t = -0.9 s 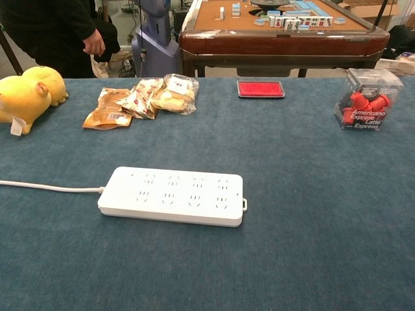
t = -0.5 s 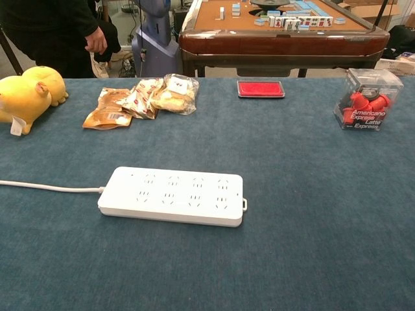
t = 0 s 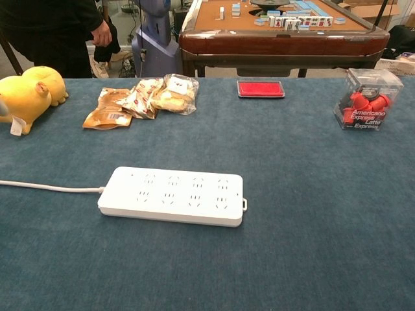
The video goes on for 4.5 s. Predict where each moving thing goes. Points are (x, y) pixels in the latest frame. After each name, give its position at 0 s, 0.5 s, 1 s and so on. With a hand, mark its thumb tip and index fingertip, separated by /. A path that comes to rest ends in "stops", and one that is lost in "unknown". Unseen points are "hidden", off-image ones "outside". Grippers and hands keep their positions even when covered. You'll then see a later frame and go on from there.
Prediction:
robot hand: (0, 133)/(7, 114) (47, 156)/(73, 148) (77, 173)/(113, 173) (89, 175)/(125, 173) (93, 182)/(127, 179) (93, 186)/(127, 183) (95, 188)/(128, 186) (97, 189)/(130, 187) (77, 159)/(114, 152) (0, 104)/(14, 87)
human hand: (111, 39)/(106, 47) (109, 40)/(104, 48) (110, 41)/(104, 49) (113, 39)/(108, 48) (116, 9)/(110, 15) outside outside outside outside outside

